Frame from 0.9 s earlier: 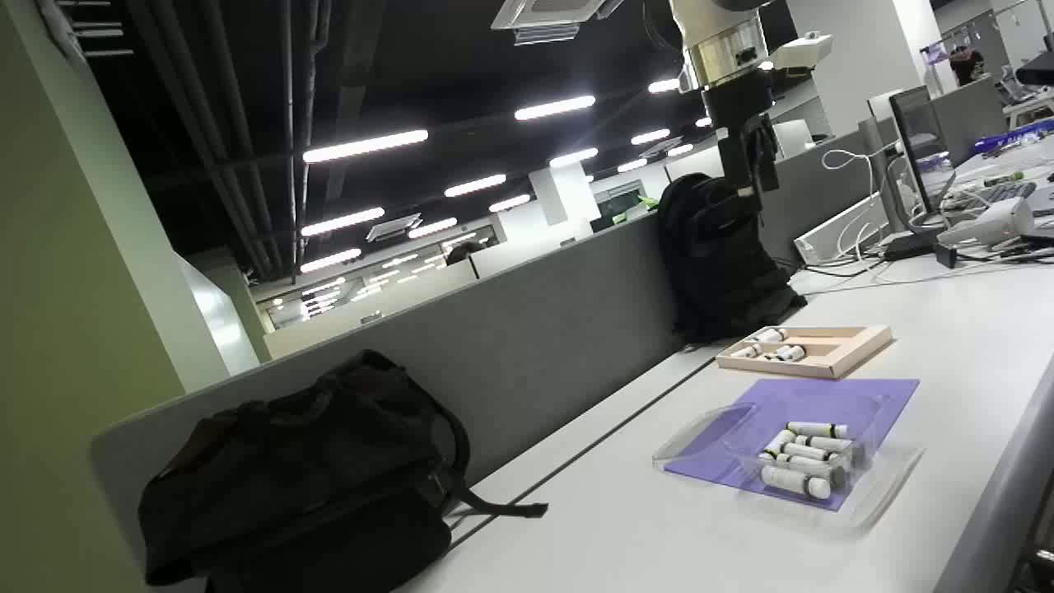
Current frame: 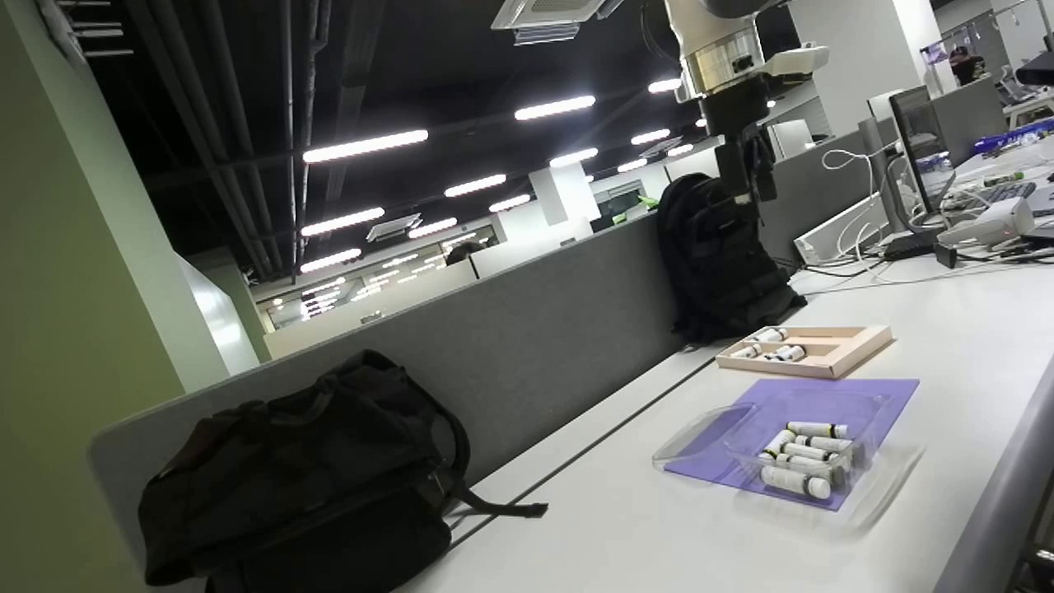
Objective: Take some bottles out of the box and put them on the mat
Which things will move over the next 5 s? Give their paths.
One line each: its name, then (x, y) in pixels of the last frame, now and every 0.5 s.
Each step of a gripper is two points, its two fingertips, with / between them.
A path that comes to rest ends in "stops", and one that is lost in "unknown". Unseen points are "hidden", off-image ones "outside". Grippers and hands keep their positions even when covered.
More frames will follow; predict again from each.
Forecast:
small white bottle with dark band: (827, 445) (827, 445) (827, 445) (827, 445) (827, 445) (827, 445) (827, 445) (828, 441) (829, 436) (830, 432) (828, 410)
small white bottle with dark band: (812, 455) (812, 455) (812, 455) (812, 455) (812, 455) (812, 455) (812, 455) (810, 451) (808, 446) (806, 442) (802, 425)
gripper: (766, 199)/(751, 217) (752, 245)/(739, 261) (759, 294)/(743, 311) (757, 295)/(740, 312) (784, 325)/(769, 345) (819, 390)/(807, 417) (836, 431)/(828, 462) (831, 439)/(823, 471) (848, 447)/(839, 479) (846, 449)/(842, 468) (851, 444)/(851, 445)

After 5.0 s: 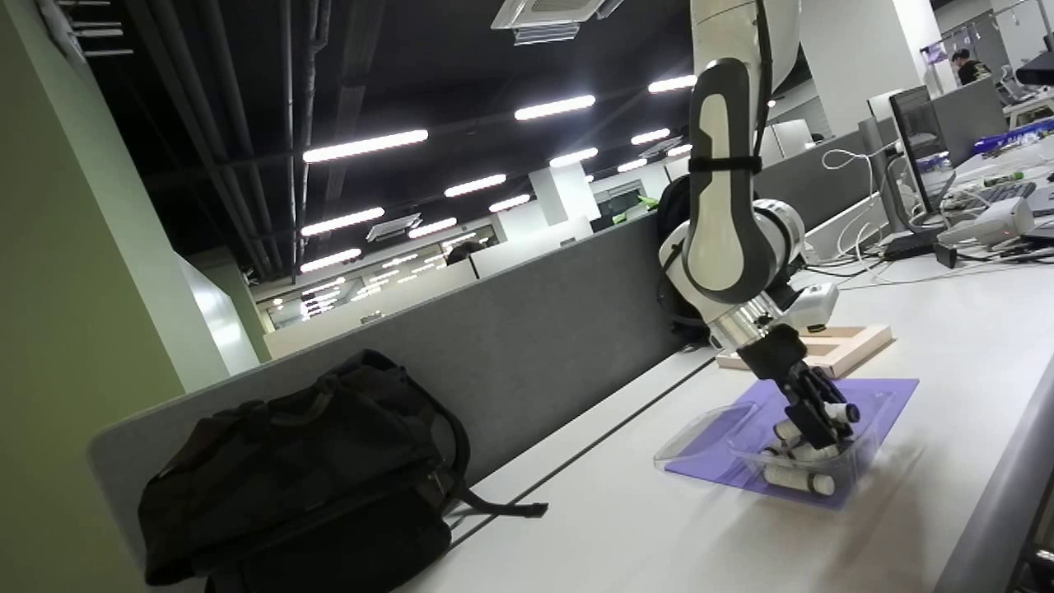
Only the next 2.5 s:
small white bottle with dark band: (828, 410) (793, 350) (822, 346) (855, 346) (874, 367) (871, 383)
small white bottle with dark band: (802, 425) (768, 365) (797, 357) (830, 352) (851, 373) (849, 390)
gripper: (851, 444)/(851, 445) (815, 387)/(815, 387) (810, 334)/(810, 334) (863, 353)/(863, 353) (895, 400)/(895, 401) (870, 379)/(860, 394)

